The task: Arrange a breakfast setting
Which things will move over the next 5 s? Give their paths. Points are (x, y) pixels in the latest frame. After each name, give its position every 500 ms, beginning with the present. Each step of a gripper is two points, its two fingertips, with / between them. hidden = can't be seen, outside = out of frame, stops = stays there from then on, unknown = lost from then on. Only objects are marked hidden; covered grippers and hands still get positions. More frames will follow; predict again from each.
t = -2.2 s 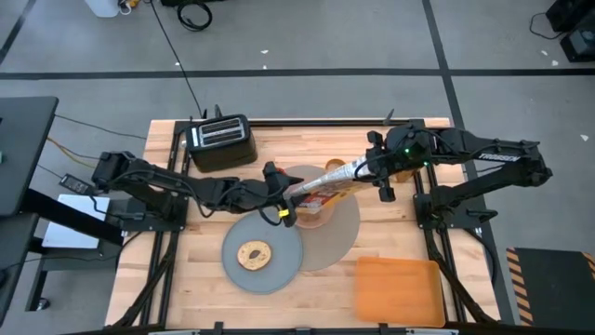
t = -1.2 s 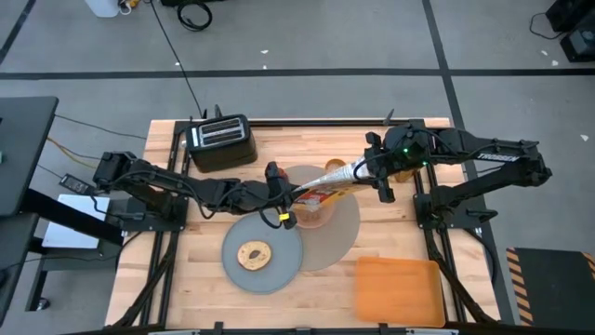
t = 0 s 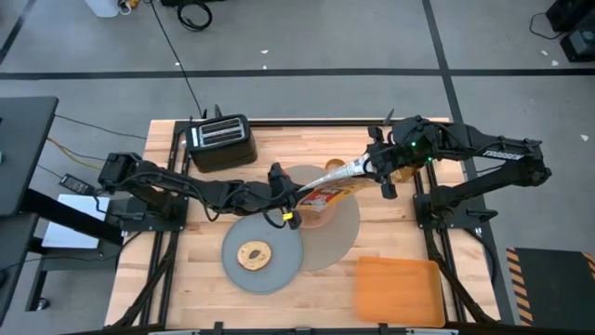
robot's right gripper: (352, 177)/(350, 167) (347, 179)/(343, 163) (355, 182)/(351, 162) (369, 187)/(364, 166) (379, 186)/(375, 168) (377, 181)/(375, 170) (365, 177)/(363, 163) (352, 174)/(350, 160) (348, 173)/(346, 158) (352, 179)/(348, 165) (372, 184)/(367, 166)

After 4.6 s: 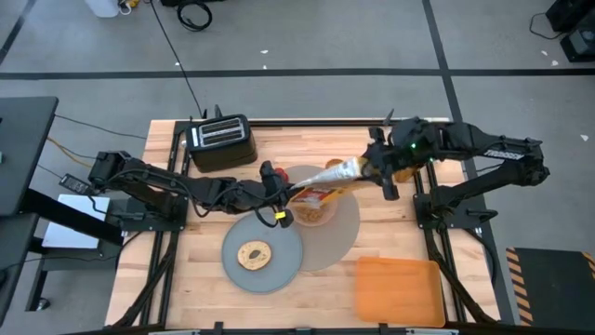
yellow cereal box: (331, 181) (336, 180) (337, 178) (338, 176) (338, 174) (338, 173) (339, 172) (340, 171) stops
robot's left gripper: (303, 185)/(303, 186) (303, 184)/(304, 185) (306, 182)/(306, 182) (308, 180)/(308, 181) (310, 181)/(310, 182) (300, 167)/(305, 178) (300, 164)/(305, 175) (310, 171)/(315, 180) (302, 159)/(307, 169) (302, 157)/(302, 157) (307, 160)/(307, 160)
robot's right gripper: (354, 177)/(351, 163) (373, 183)/(368, 164) (363, 181)/(358, 166) (386, 183)/(380, 165) (375, 177)/(372, 166) (381, 176)/(378, 165) (381, 175)/(379, 165) (375, 175)/(374, 165) (376, 176)/(375, 166) (372, 173)/(372, 163) (370, 176)/(370, 166)

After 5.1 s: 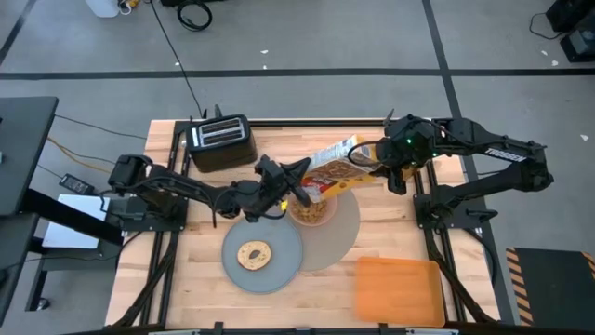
yellow cereal box: (342, 168) (342, 172) (337, 174) (331, 175) (325, 176) (326, 176) (326, 175) (326, 179) (333, 168) (344, 166) (374, 149)
robot's left gripper: (310, 160)/(310, 160) (315, 167)/(315, 167) (314, 168)/(314, 168) (303, 173)/(303, 173) (296, 174)/(296, 174) (295, 174)/(295, 174) (295, 173)/(295, 173) (294, 172)/(294, 173) (290, 168)/(290, 168) (267, 163)/(267, 163) (250, 149)/(253, 154)
robot's right gripper: (369, 175)/(369, 166) (371, 178)/(370, 168) (370, 177)/(369, 167) (361, 179)/(359, 169) (354, 177)/(353, 166) (354, 178)/(353, 167) (354, 177)/(353, 167) (356, 179)/(355, 169) (366, 173)/(365, 163) (375, 179)/(375, 171) (397, 171)/(395, 163)

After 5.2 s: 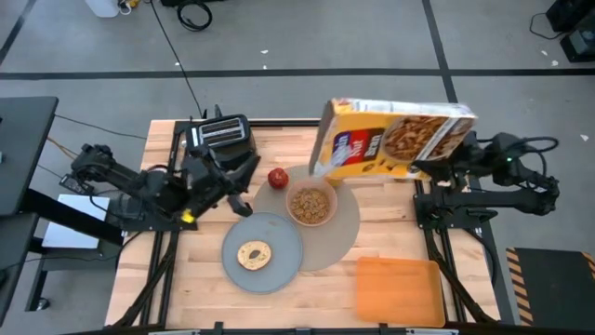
yellow cereal box: (390, 139) (403, 108) (361, 100) (342, 105) (327, 109) (312, 114) (312, 116) (322, 117) (337, 123) stops
robot's left gripper: (255, 147)/(260, 155) (307, 163)/(314, 177) (324, 136)/(331, 154) (326, 129)/(329, 146) (324, 138)/(324, 140) (294, 131)/(294, 132) (299, 123)/(299, 123) (302, 114)/(302, 114) (320, 126)/(320, 127) (318, 123)/(318, 125) (311, 119)/(313, 127)
robot's right gripper: (410, 162)/(407, 154) (417, 144)/(411, 134) (378, 138)/(374, 128) (363, 144)/(358, 134) (353, 164)/(347, 148) (358, 177)/(355, 162) (368, 152)/(371, 136) (368, 137)/(374, 122) (356, 123)/(364, 109) stops

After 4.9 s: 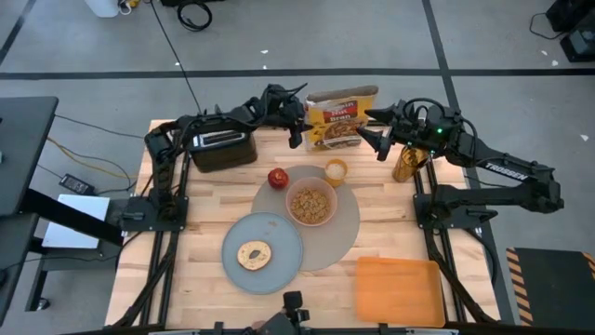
robot's left gripper: (312, 122)/(313, 128) (310, 113)/(312, 123) (305, 114)/(307, 124) (288, 118)/(290, 128) (278, 137)/(279, 146) (282, 162)/(282, 171) (296, 165)/(297, 174) (303, 170)/(304, 179) stops
robot's right gripper: (356, 128)/(364, 111) (356, 127)/(364, 111) (356, 127)/(364, 111) (356, 127)/(364, 110) (355, 135)/(363, 115) (361, 153)/(369, 135) (409, 175)/(410, 160) (409, 164)/(406, 152) (411, 161)/(411, 149) (426, 161)/(428, 149) (426, 168)/(425, 155)

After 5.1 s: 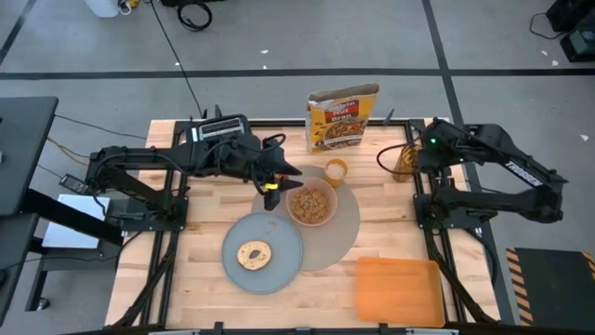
tall amber glass: (408, 164) (409, 164) (407, 157) (404, 157) (392, 140) (394, 137) (393, 138) (391, 139) stops
small metal spoon: (412, 164) hidden hidden hidden hidden hidden hidden hidden hidden (407, 175) (382, 191)
robot's left gripper: (302, 174)/(303, 184) (302, 175)/(303, 185) (303, 174)/(304, 184) (305, 171)/(306, 181) (304, 167)/(306, 177) (304, 168)/(306, 178) (308, 168)/(309, 178) (310, 168)/(311, 178) (311, 173)/(312, 184) (314, 176)/(314, 187) (329, 187)/(331, 199)
robot's right gripper: (425, 169)/(423, 157) (424, 171)/(423, 164) (424, 168)/(424, 165) (424, 167)/(424, 166) (420, 156)/(420, 155) (419, 152)/(419, 152) (416, 156)/(416, 155) (412, 157)/(413, 156) (410, 166)/(410, 166) (404, 178)/(404, 177) (384, 183)/(385, 183)

